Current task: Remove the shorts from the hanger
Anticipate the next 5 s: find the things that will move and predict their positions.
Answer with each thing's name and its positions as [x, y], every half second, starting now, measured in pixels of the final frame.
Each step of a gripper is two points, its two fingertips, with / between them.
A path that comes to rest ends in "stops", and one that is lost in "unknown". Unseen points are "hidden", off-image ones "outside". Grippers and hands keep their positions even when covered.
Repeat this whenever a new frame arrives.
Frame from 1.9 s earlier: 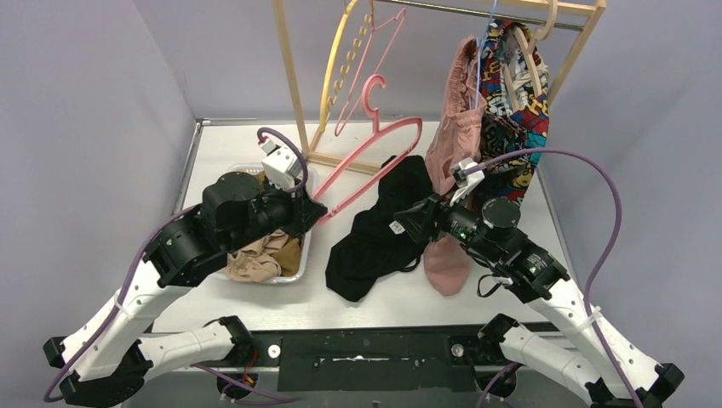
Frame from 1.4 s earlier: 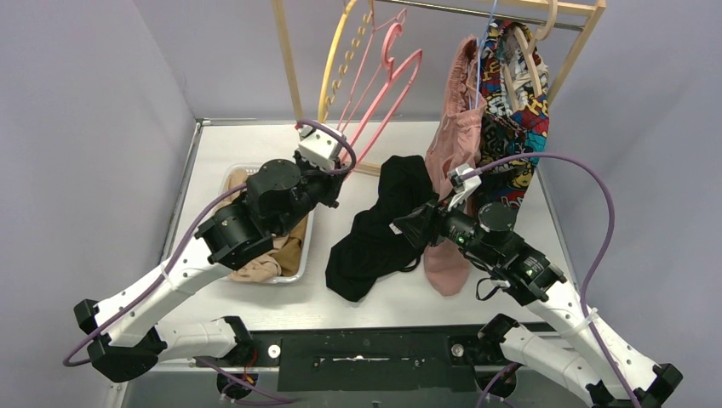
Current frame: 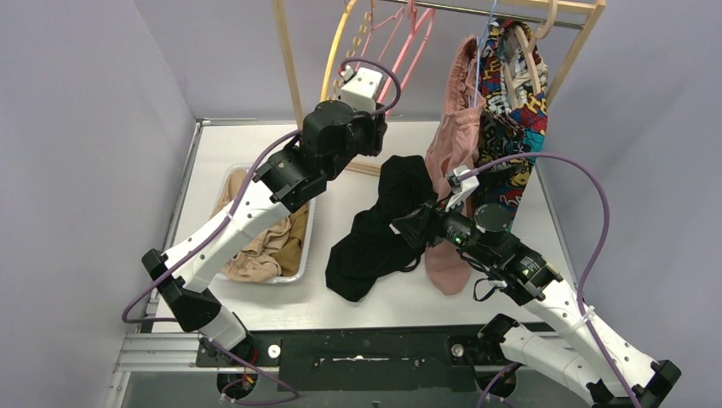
black shorts: [381, 231] [381, 231] [381, 231] [381, 231] [381, 231] [382, 231] [372, 231] [354, 236] [351, 262] [362, 265] [374, 263]
robot's left gripper: [373, 120]/[384, 124] [353, 139]/[382, 152] [335, 193]/[359, 211] [356, 225]/[375, 242] [383, 220]/[399, 238] [391, 220]/[410, 236] [378, 239]/[380, 240] [353, 217]/[355, 219] [372, 236]/[374, 238] [370, 254]/[389, 269] [396, 261]/[398, 262]
robot's right gripper: [395, 220]/[411, 212] [398, 216]/[416, 209] [402, 214]/[422, 208] [407, 218]/[427, 212] [432, 233]/[454, 229] [445, 235]/[468, 235] [441, 234]/[465, 234] [440, 230]/[464, 230] [437, 228]/[461, 229] stops

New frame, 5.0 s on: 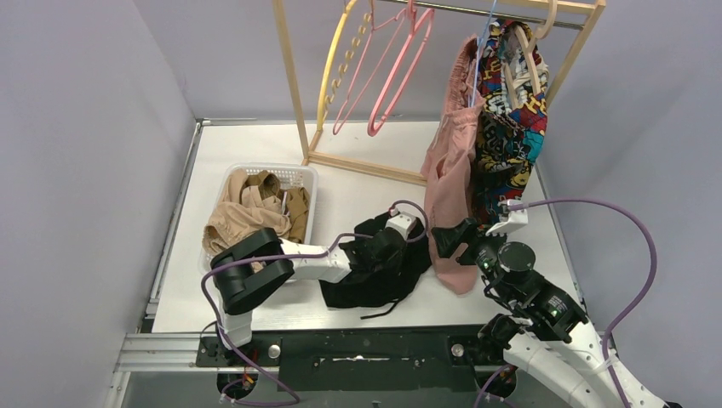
black shorts: [375, 263] [347, 257] [304, 212] [288, 205] [276, 206] [265, 206] stops
robot's left gripper: [396, 260]/[398, 262] [353, 235]/[356, 237] [299, 185]/[302, 186] [244, 138]/[248, 138] [272, 196]/[275, 197] [274, 202]/[277, 201] [262, 200]/[281, 196] [254, 192]/[281, 186] [258, 186]/[286, 183] [261, 193]/[289, 190] [269, 206]/[296, 204]
robot's right gripper: [434, 228]/[458, 229] [447, 224]/[470, 228] [448, 224]/[471, 228] [445, 223]/[468, 227] [443, 222]/[467, 226] [443, 222]/[466, 226] [438, 221]/[463, 223] [443, 199]/[471, 201] [455, 161]/[493, 167] [462, 127]/[495, 135] [463, 125]/[482, 129]

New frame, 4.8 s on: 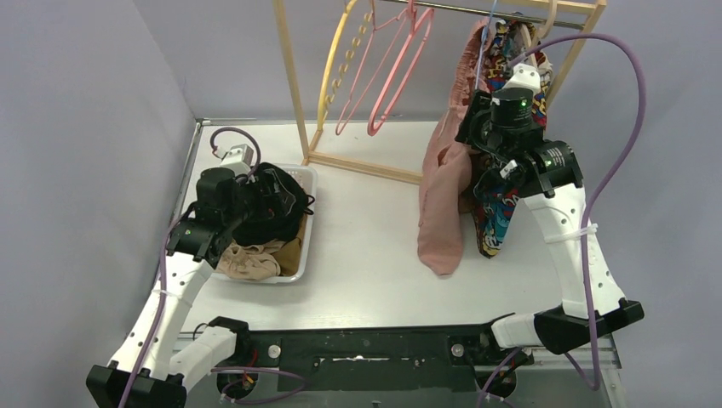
pink shorts: [449, 160] [447, 161] [445, 156] [442, 149] [439, 136] [436, 171] [424, 197] [410, 215] [404, 224] stops
blue wire hanger: [482, 53] [478, 52] [473, 56] [462, 61] [457, 54] [466, 100] [434, 157] [397, 203] [379, 227] [380, 225] [383, 218]
robot's left gripper: [264, 200]/[292, 197] [270, 207]/[297, 205] [271, 207]/[297, 205] [270, 206]/[297, 204] [270, 206]/[297, 204] [271, 205]/[297, 203] [280, 205]/[304, 201] [326, 219]/[345, 223] [321, 217]/[339, 220] [326, 208]/[326, 208] [320, 196]/[320, 196]
robot's right gripper: [464, 126]/[482, 130] [457, 117]/[483, 122] [465, 123]/[467, 123] [466, 108]/[468, 108] [459, 112]/[461, 112] [467, 152]/[468, 152] [438, 236]/[439, 236] [415, 268]/[415, 267] [412, 274]/[412, 274] [419, 277]/[420, 277] [425, 279]/[425, 278]

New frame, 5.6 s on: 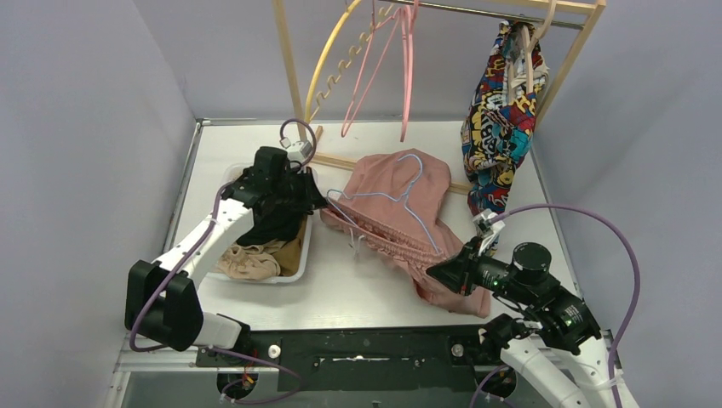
pink shorts: [406, 224] [406, 230] [406, 231] [406, 231] [406, 230] [406, 230] [404, 231] [401, 235] stops
blue wire hanger: [387, 211] [396, 200] [399, 199] [397, 199] [399, 200] [400, 201] [379, 190] [364, 196] [348, 176] [349, 182] [362, 186]
robot's left gripper: [324, 202]/[324, 202] [331, 215]/[331, 215] [344, 221]/[358, 222] [371, 221]/[383, 216] [385, 211]/[387, 210] [379, 220]/[379, 220] [357, 195]/[357, 195] [341, 184]/[341, 184] [327, 171]/[327, 171] [327, 179]/[327, 179] [332, 184]/[332, 184]
robot's right gripper: [428, 267]/[429, 267] [423, 251]/[424, 250] [420, 250]/[421, 250] [418, 247]/[419, 247] [417, 248]/[418, 248] [411, 247]/[422, 247] [409, 239]/[421, 239] [411, 273]/[415, 273] [403, 240]/[416, 243] [399, 227]/[400, 229] [403, 229]/[403, 229]

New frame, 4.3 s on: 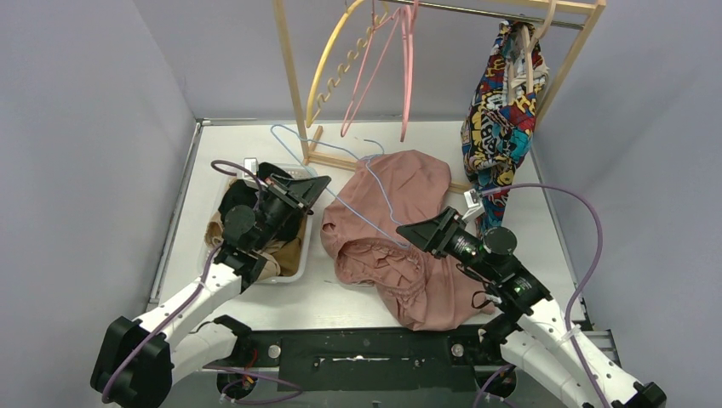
blue wire hanger: [347, 180] [351, 184] [378, 190] [399, 192] [422, 182] [440, 151] [435, 140] [407, 201] [408, 202] [406, 200] [414, 200]
robot's left gripper: [328, 176]/[328, 176] [328, 180]/[328, 180] [342, 198]/[343, 195] [364, 217]/[367, 211] [376, 215]/[381, 210] [368, 211]/[376, 208] [374, 209]/[383, 206] [399, 228]/[405, 217] [397, 242]/[403, 231] [407, 230]/[407, 230] [410, 226]/[410, 226]
robot's right gripper: [398, 228]/[405, 231] [401, 228]/[401, 228] [418, 224]/[418, 224] [435, 229]/[435, 229] [453, 213]/[454, 214] [468, 190]/[468, 190] [460, 183]/[461, 183] [437, 232]/[437, 232] [435, 235]/[436, 235] [430, 242]/[431, 243] [428, 254]/[432, 255]

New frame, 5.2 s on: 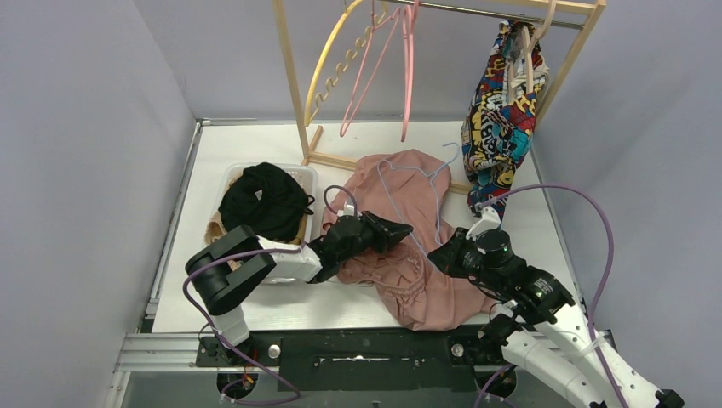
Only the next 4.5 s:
blue wire hanger: [417, 201] [441, 166] [443, 128] [445, 89] [448, 66] [453, 68] [459, 70] [443, 72] [447, 70] [454, 71]
robot's left gripper: [409, 226]/[409, 226] [394, 228]/[400, 218] [365, 223]/[374, 216] [354, 223]/[365, 216] [351, 222]/[363, 216] [348, 228]/[363, 221] [347, 237]/[365, 231] [355, 288]/[373, 281] [371, 283]/[385, 272] [382, 254]/[398, 241]
robot's right gripper: [431, 254]/[431, 254] [447, 229]/[447, 229] [456, 195]/[457, 195] [457, 158]/[458, 158] [457, 139]/[458, 139] [447, 143]/[450, 143] [444, 186]/[470, 186] [421, 246]/[439, 246] [413, 255]/[430, 259] [410, 275]/[413, 276]

